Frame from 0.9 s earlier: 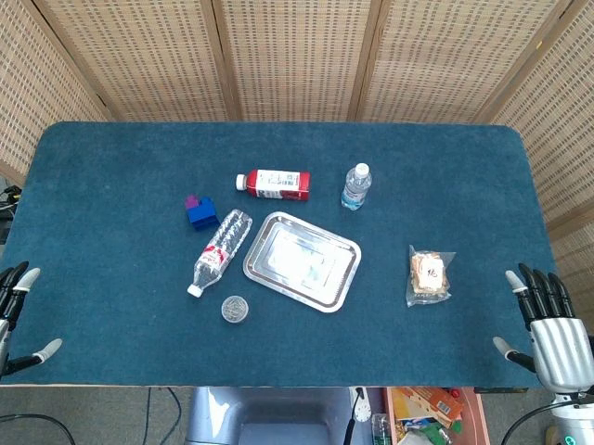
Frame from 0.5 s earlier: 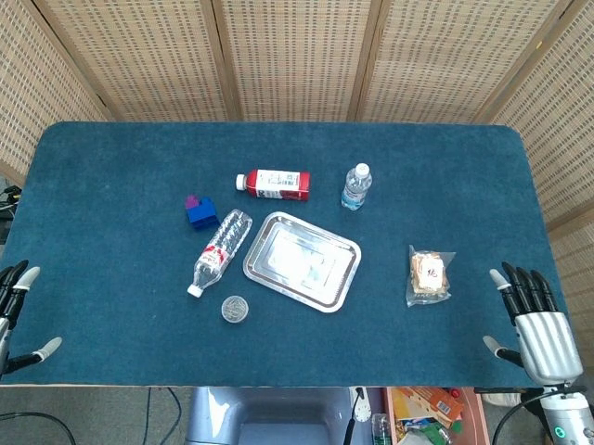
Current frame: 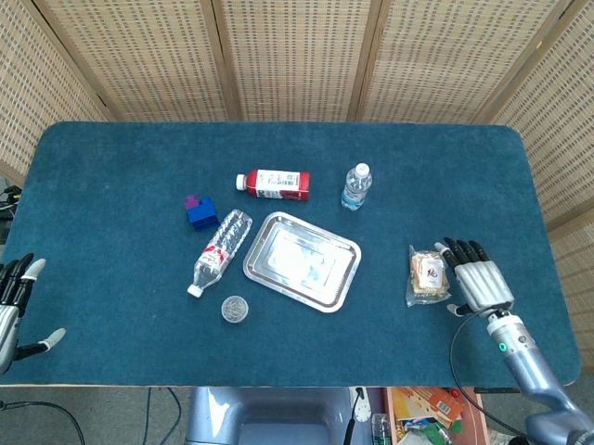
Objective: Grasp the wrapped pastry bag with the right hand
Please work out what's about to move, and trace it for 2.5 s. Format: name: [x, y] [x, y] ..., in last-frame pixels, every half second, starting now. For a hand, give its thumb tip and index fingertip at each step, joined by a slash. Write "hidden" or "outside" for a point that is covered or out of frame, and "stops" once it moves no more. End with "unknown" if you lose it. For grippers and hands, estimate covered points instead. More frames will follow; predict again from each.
wrapped pastry bag: [430, 276] [428, 274] [407, 272] [328, 257] [297, 263] [297, 263]
left robot hand: [64, 330]/[44, 261] [65, 326]/[46, 257] [66, 324]/[47, 255] [58, 316]/[35, 247] [55, 314]/[30, 245] [65, 322]/[46, 252]
right robot hand: [449, 306]/[437, 244] [434, 299]/[417, 247] [416, 297]/[393, 247] [325, 273]/[303, 232] [277, 272]/[261, 228] [332, 274]/[303, 213]

